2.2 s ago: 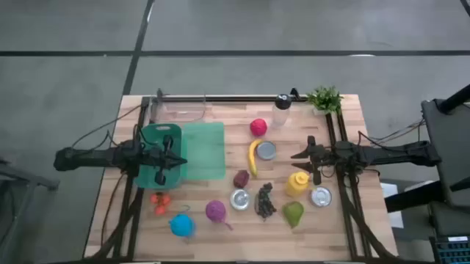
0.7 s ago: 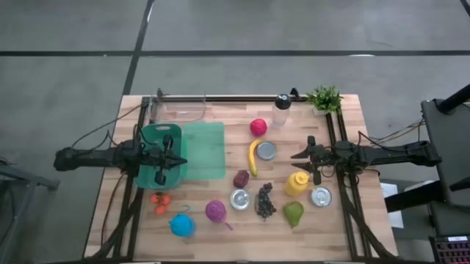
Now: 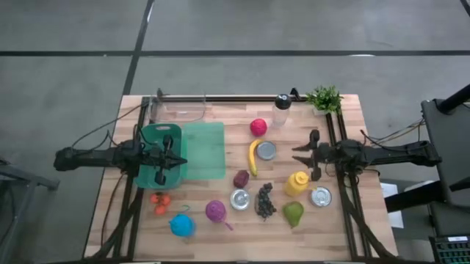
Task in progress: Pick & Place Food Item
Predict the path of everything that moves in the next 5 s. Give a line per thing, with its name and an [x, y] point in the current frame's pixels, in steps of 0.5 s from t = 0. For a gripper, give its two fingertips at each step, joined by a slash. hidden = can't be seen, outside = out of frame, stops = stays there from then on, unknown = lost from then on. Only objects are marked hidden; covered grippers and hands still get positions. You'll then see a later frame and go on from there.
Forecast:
robot's right gripper: [292, 156]/[292, 149] [310, 138]/[309, 131] [329, 142]/[325, 134] [334, 145]/[330, 138] [332, 154]/[329, 147] [331, 152]/[329, 145] [332, 150]/[329, 144] [332, 150]/[329, 143] [330, 153]/[327, 146] [313, 162]/[310, 155] [309, 159]/[307, 152]

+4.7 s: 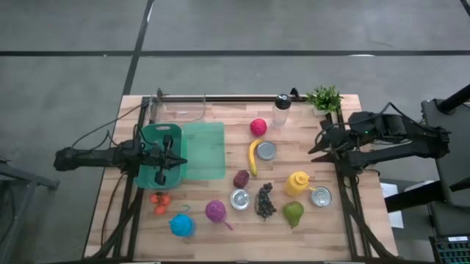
robot's right gripper: [310, 162]/[308, 155] [309, 159]/[308, 152] [306, 157]/[307, 151] [305, 166]/[310, 155] [303, 179]/[309, 166] [300, 181]/[307, 168] [300, 182]/[306, 170] stops

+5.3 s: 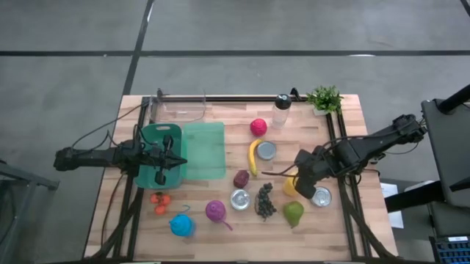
yellow mustard bottle: [295, 183] [294, 183] [294, 183] [294, 183] [294, 183] [289, 169] [284, 151] [273, 140] [261, 131] [251, 125] [242, 122]
robot's right gripper: [297, 184]/[306, 169] [297, 186]/[305, 170] [297, 186]/[305, 170] [297, 184]/[304, 170] [298, 182]/[303, 172] [298, 181]/[302, 171] [292, 160]/[297, 149] [279, 143]/[282, 131] [272, 136]/[275, 124] [258, 120]/[262, 109] [249, 124]/[252, 112]

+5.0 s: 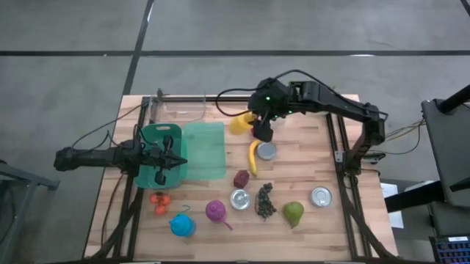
yellow mustard bottle: [242, 122] [238, 112] [240, 111] [242, 106] [237, 95] [237, 96] [240, 99] [244, 106] [248, 113] stops
robot's right gripper: [249, 124]/[252, 112] [246, 114]/[249, 103] [249, 110]/[252, 99] [246, 104]/[251, 95] [241, 93]/[246, 85] [238, 93]/[243, 85] [243, 99]/[248, 91] [245, 105]/[250, 97] [246, 110]/[251, 102] stops

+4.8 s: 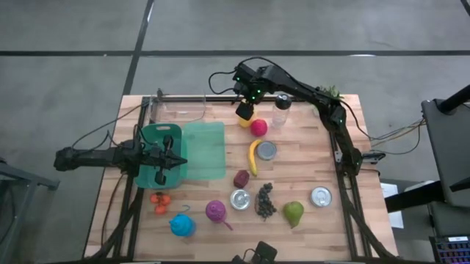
robot's left gripper: [187, 162]/[187, 162] [187, 162]/[187, 162] [187, 162]/[187, 162] [187, 162]/[187, 162] [187, 162]/[187, 162] [187, 162]/[187, 162] [187, 162]/[187, 162] [187, 162]/[187, 162] [187, 157]/[187, 157] [183, 151]/[183, 151] [184, 151]/[184, 151]
robot's right gripper: [244, 111]/[248, 103] [242, 111]/[248, 101] [241, 110]/[248, 98] [238, 101]/[245, 88] [241, 100]/[247, 85] [261, 105]/[269, 88] [273, 101]/[282, 86] [267, 104]/[276, 88] [254, 112]/[263, 98] [246, 126]/[252, 112] [256, 115]/[264, 100]

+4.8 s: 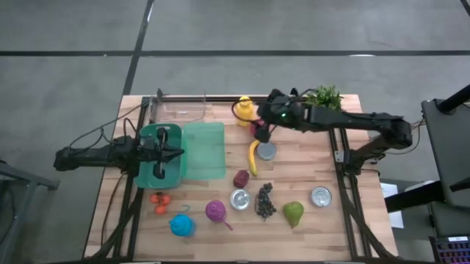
robot's left gripper: [184, 152]/[184, 152] [184, 149]/[184, 149] [184, 149]/[184, 149] [184, 149]/[184, 149] [184, 149]/[184, 149] [184, 149]/[184, 149] [184, 149]/[184, 149] [185, 143]/[185, 143] [204, 118]/[204, 118] [224, 114]/[224, 114] [225, 112]/[225, 112]
robot's right gripper: [249, 120]/[256, 105] [263, 95]/[272, 79] [265, 107]/[265, 86] [292, 112]/[295, 95] [306, 116]/[308, 99] [305, 116]/[307, 100] [303, 117]/[305, 100] [299, 118]/[302, 101] [291, 120]/[294, 103] [280, 124]/[284, 107] [280, 125]/[283, 108]

